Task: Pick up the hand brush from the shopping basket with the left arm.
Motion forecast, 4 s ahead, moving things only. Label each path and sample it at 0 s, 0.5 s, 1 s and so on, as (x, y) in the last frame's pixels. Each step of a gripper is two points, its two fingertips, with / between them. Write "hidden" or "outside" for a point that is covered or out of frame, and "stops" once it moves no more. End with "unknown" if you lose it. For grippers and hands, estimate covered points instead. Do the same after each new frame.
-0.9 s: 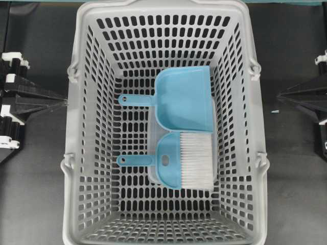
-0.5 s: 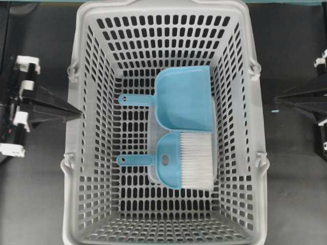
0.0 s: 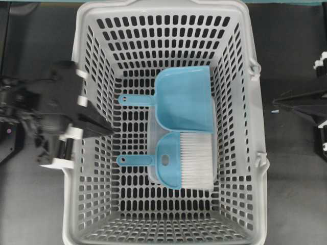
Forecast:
blue hand brush with white bristles: (175, 161) (175, 161) (175, 161) (175, 161) (175, 161) (173, 164) (174, 157) (175, 151) (175, 145)
robot's left gripper: (115, 131)/(114, 135) (137, 122)/(136, 161) (142, 136)/(141, 175) (140, 144)/(139, 180) (143, 146)/(141, 179) (139, 159)/(138, 170) (137, 152)/(136, 164) (127, 139)/(126, 154) (128, 139)/(127, 154)
robot's right gripper: (285, 112)/(284, 101) (289, 127)/(286, 84) (295, 126)/(291, 83) stops

